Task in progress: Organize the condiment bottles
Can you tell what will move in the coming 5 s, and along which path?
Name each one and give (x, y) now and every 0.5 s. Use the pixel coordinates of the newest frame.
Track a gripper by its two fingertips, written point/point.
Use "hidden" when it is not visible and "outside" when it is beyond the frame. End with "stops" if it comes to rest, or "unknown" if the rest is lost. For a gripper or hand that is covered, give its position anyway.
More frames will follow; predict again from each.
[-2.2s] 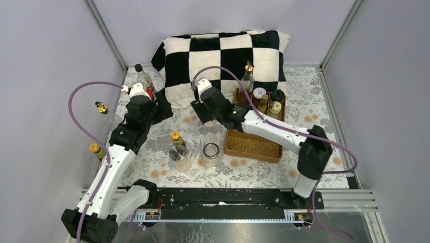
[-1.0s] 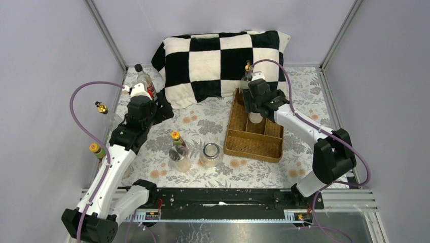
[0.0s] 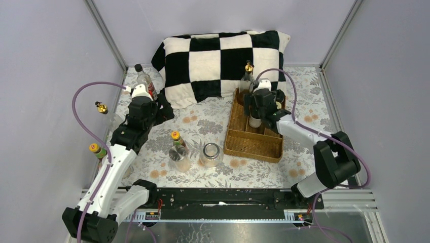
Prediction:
round clear glass jar: (210, 154) (210, 154) (210, 154) (210, 154) (210, 153) (209, 150) (212, 146) (217, 140) (226, 136) (235, 133) (237, 138)
right gripper: (247, 115)/(264, 115) (242, 123)/(261, 123) (227, 160)/(233, 149) (220, 164)/(211, 146) (214, 159)/(202, 142) (211, 155)/(199, 140) (213, 152)/(201, 136) (219, 147)/(205, 131) (228, 144)/(216, 126) (237, 140)/(226, 122) (239, 144)/(228, 125)

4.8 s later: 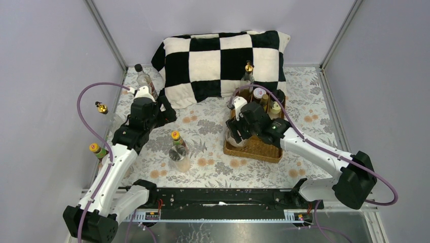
yellow-capped red sauce bottle: (179, 142) (179, 142) (179, 142) (179, 142) (179, 142) (179, 142) (179, 142) (180, 142) (186, 135) (206, 114) (238, 102)
left gripper: (175, 119)/(164, 97) (175, 119)/(164, 97) (176, 119)/(165, 97) (175, 116)/(163, 93) (163, 101)/(151, 75) (146, 96)/(134, 75) (146, 96)/(134, 75) (146, 96)/(133, 75) (147, 98)/(135, 77) stops
right gripper: (239, 142)/(228, 124) (239, 146)/(228, 128) (237, 149)/(226, 131) (232, 145)/(223, 126) (205, 155)/(193, 136) (188, 149)/(175, 132) (180, 148)/(166, 132) (181, 144)/(168, 132) (186, 137)/(174, 125) (207, 116)/(198, 103) (239, 101)/(232, 90)

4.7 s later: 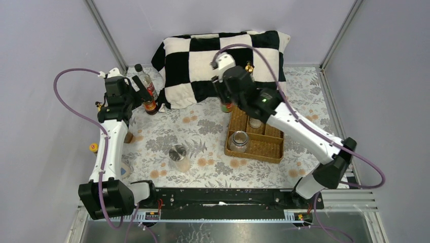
yellow-capped red sauce bottle: (225, 101) (248, 102) (268, 103) (271, 104) (276, 112) (275, 119) stops
left gripper: (148, 99)/(136, 77) (149, 99)/(136, 77) (150, 99)/(136, 77) (150, 99)/(137, 77) (150, 99)/(137, 77) (152, 99)/(139, 77) (186, 105)/(178, 84) (213, 110)/(211, 90) (218, 111)/(215, 93) (222, 111)/(219, 95) (226, 112)/(223, 97)
right gripper: (226, 101)/(218, 87) (251, 102)/(244, 92) (273, 102)/(265, 96) (276, 101)/(268, 95) (280, 107)/(272, 102) (279, 114)/(271, 109) (281, 116)/(272, 111) (282, 117)/(272, 110) (282, 116)/(273, 109) (283, 116)/(274, 107) (283, 116)/(274, 105)

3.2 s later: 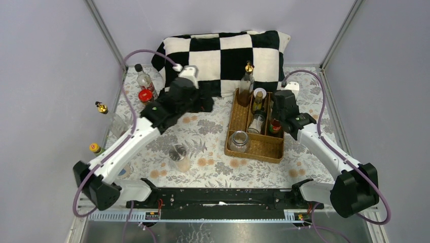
left gripper: (211, 109)/(209, 89) (215, 110)/(213, 91) (220, 111)/(217, 93) (224, 112)/(221, 96) (228, 112)/(225, 98) (233, 113)/(229, 100) (237, 114)/(233, 102) (241, 115)/(237, 104) (246, 115)/(242, 106) (250, 116)/(246, 108) (254, 117)/(250, 110)
right gripper: (282, 117)/(272, 111) (282, 116)/(273, 110) (283, 116)/(273, 108) (283, 116)/(274, 106) (284, 115)/(275, 105) (284, 115)/(275, 103) (285, 115)/(276, 101) (285, 114)/(276, 100) (286, 114)/(277, 98) (286, 114)/(278, 96) (287, 113)/(278, 94)

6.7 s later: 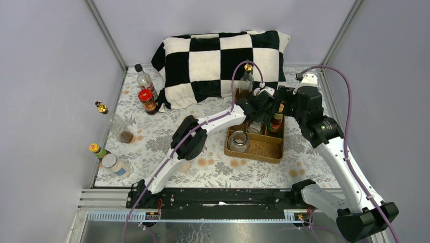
left gripper: (262, 119)/(256, 115) (262, 120)/(255, 116) (262, 122)/(254, 118) (263, 125)/(254, 122) (262, 127)/(253, 125) (260, 123)/(250, 120) stops

